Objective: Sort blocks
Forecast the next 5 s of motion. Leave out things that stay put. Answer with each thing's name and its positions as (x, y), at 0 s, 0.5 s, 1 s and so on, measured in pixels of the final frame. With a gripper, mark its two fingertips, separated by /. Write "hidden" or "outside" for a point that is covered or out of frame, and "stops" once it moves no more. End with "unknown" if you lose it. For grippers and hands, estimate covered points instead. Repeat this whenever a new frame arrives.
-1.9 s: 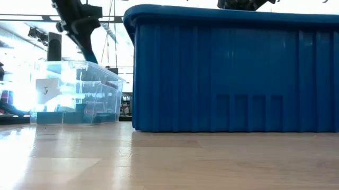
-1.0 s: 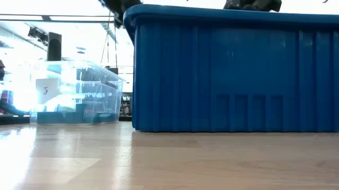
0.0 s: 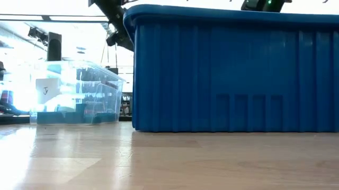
large blue plastic bin: (239, 71) (239, 71) (239, 71) (239, 71) (239, 71) (239, 71) (237, 72) (233, 51) (231, 39) (231, 41) (232, 43)
robot's left gripper: (139, 53)/(150, 49) (142, 66)/(153, 62) (158, 37)/(166, 31) outside (172, 9)/outside (174, 19)/(170, 4) (177, 37)/(177, 32) outside outside outside outside
robot's right gripper: (246, 60)/(254, 60) (254, 69)/(262, 70) (247, 45)/(253, 48) outside/(264, 9) outside/(285, 12) (320, 35)/(300, 46) (311, 41)/(300, 47) outside outside outside outside

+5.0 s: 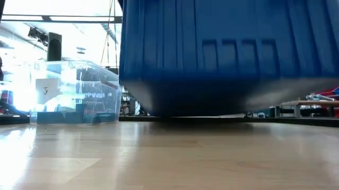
large blue plastic bin: (232, 43) (229, 69) (226, 69) (226, 69) (226, 69) (226, 69) (226, 69) (228, 68) (231, 68) (234, 68) (235, 68)
robot's left gripper: outside (162, 41)/(160, 35) (164, 4)/outside (161, 6)/(161, 3) (168, 33)/(169, 31) (169, 48)/(171, 48) (168, 53)/(170, 54) (171, 53)/(172, 51) (172, 52)/(174, 50) (180, 44)/(182, 42) (204, 4)/(206, 5)
robot's right gripper: outside (307, 40)/(296, 46) outside/(289, 0) (251, 9)/(243, 13) (227, 41)/(223, 43) (214, 66)/(212, 68) (252, 91)/(245, 94) (285, 114)/(273, 115) (280, 120)/(273, 119) (236, 61)/(233, 63) (212, 0)/(210, 8)

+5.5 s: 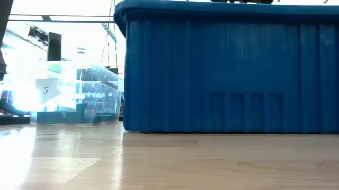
blue block: hidden hidden hidden hidden (106, 58) (95, 80) (94, 98) (93, 115) (93, 119) stops
robot's left gripper: outside outside (182, 5)/(186, 6) (134, 42)/(138, 43) (102, 58)/(105, 61) (98, 65)/(104, 67) (153, 27)/(157, 19) (166, 27)/(167, 17) (174, 10)/outside (175, 17)/(171, 3) (173, 38)/(169, 29)
robot's right gripper: outside outside outside (214, 9)/(213, 22) (216, 26)/(217, 37) (217, 31)/(219, 40) (226, 26)/(222, 39) (245, 16)/(235, 33) outside/(278, 17) (324, 16)/(299, 34) (323, 46)/(304, 54)

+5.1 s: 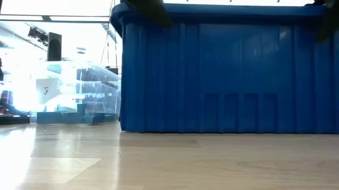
large blue plastic bin: (232, 69) (231, 50) (228, 38) (224, 32) (221, 30) (221, 35) (223, 51) (223, 70) (223, 74) stops
robot's left gripper: (173, 37)/(170, 29) (171, 3)/outside outside outside outside outside outside (178, 9)/(178, 5) (182, 5)/outside outside (173, 11)/(175, 8)
robot's right gripper: (316, 42)/(301, 49) (310, 3)/(302, 9) outside outside outside outside (281, 9)/(276, 12) (287, 46)/(281, 48) (300, 37)/(286, 43) (250, 5)/(246, 11) (229, 33)/(228, 36)

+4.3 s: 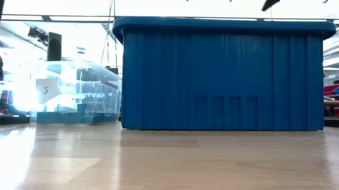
robot's left gripper: outside (169, 2)/outside (175, 26)/(179, 25) (174, 36)/(178, 35) (172, 40)/(177, 39) (173, 40)/(177, 39) (173, 40)/(177, 39) (173, 40)/(177, 38) (173, 40)/(177, 38) (173, 40)/(177, 38) (177, 37)/(182, 34)
robot's right gripper: (276, 2)/(265, 11) (230, 23)/(229, 25) (219, 45)/(220, 45) (199, 78)/(200, 78) (197, 95)/(201, 95) (196, 101)/(200, 102) (200, 116)/(202, 115) (203, 117)/(203, 117) (190, 102)/(194, 104) (195, 117)/(197, 117) (193, 74)/(194, 75)

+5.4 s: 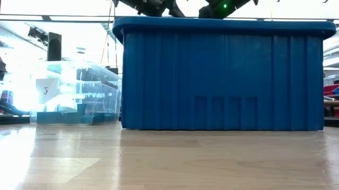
green block: hidden hidden hidden (194, 9) (191, 2) (190, 4) (151, 23) (103, 54) (102, 75) (100, 97) (99, 110)
robot's left gripper: (180, 30)/(187, 21) (182, 24)/(189, 14) (180, 27)/(187, 18) (184, 14)/(189, 3) (188, 4)/outside (187, 4)/outside (154, 22)/(158, 18) (98, 51)/(104, 52) (106, 54)/(115, 55) (134, 43)/(142, 41) (134, 43)/(142, 41)
robot's right gripper: (188, 33)/(190, 32) (187, 20)/(189, 20) (189, 24)/(191, 23) (189, 8)/(190, 6) outside (189, 0)/outside (209, 12)/(211, 13) (207, 42)/(209, 42) (198, 66)/(200, 67) (184, 87)/(191, 89) (175, 104)/(181, 106)

